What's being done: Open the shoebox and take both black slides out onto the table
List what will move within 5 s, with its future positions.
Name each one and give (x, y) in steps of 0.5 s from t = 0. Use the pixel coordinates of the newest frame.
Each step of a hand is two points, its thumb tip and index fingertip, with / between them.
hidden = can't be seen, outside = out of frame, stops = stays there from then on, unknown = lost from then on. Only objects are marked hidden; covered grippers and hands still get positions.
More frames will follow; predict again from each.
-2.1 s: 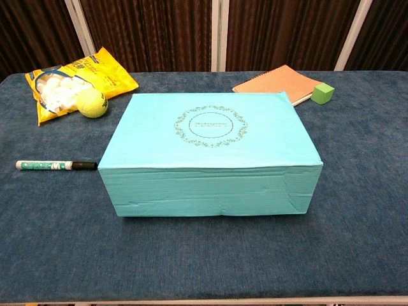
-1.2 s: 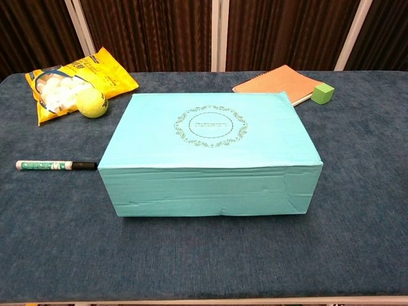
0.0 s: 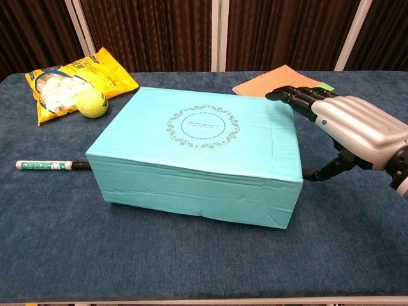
turquoise shoebox: (199, 155) (197, 157) (196, 157) (189, 156) (182, 145) (199, 129) (223, 119) (230, 119) (226, 126) (223, 138) (223, 138)
black slide sandal: hidden hidden hidden hidden (185, 167) (199, 163) (217, 157) (221, 155) stops
right robot hand: (300, 173)/(266, 96) (306, 168)/(276, 89) (298, 160)/(267, 90) (287, 151)/(256, 95) (288, 139)/(269, 96) (300, 95)/(298, 66) (310, 53)/(323, 52) (322, 27)/(335, 38) outside outside (271, 66)/(260, 20)

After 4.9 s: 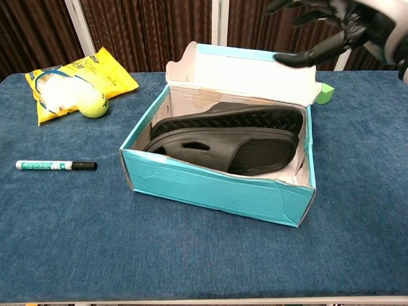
turquoise shoebox: (223, 138) (223, 138) (223, 138) (223, 138) (223, 138) (222, 139) (226, 143) (221, 145) (214, 147) stops
black slide sandal: (220, 152) (220, 152) (220, 152) (220, 152) (221, 154) (222, 156) (223, 155) (221, 119) (268, 68) (390, 61) (403, 91)
black slide sandal: (227, 126) (227, 126) (227, 126) (227, 126) (227, 126) (226, 126) (229, 131) (225, 138) (219, 144) stops
right robot hand: (274, 57)/(266, 11) (251, 126)/(222, 82) (253, 141)/(231, 108) (243, 147)/(225, 120) (239, 160)/(221, 135) (242, 168)/(223, 143) (242, 156)/(225, 138) (244, 115)/(228, 96) (251, 69)/(233, 43) outside outside

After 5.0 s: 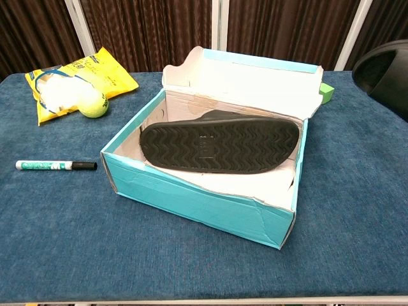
black slide sandal: (403, 91) (399, 107) (392, 151) (392, 158) (393, 159) (392, 159) hidden hidden (392, 159) stops
black slide sandal: (219, 143) (219, 143) (219, 143) (219, 143) (219, 143) (219, 143) (219, 143) (219, 143) (219, 140) (209, 123) (227, 55)
right robot hand: outside outside outside outside (321, 112)/(300, 46) (235, 132)/(205, 69) (192, 148)/(162, 96) (179, 153)/(156, 116) (180, 149)/(164, 125) (166, 124)/(154, 101) (181, 44)/(171, 31)

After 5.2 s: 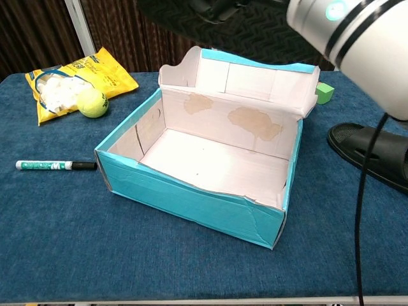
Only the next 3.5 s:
black slide sandal: (237, 22) (379, 38) (393, 75) (391, 96) (387, 107) (387, 117) stops
right robot hand: (191, 6)/(182, 0) (336, 30)/(338, 0) (369, 68)/(360, 43) (365, 93)/(355, 71) (357, 112)/(336, 74) (367, 127)/(329, 58) (375, 120)/(340, 43) outside

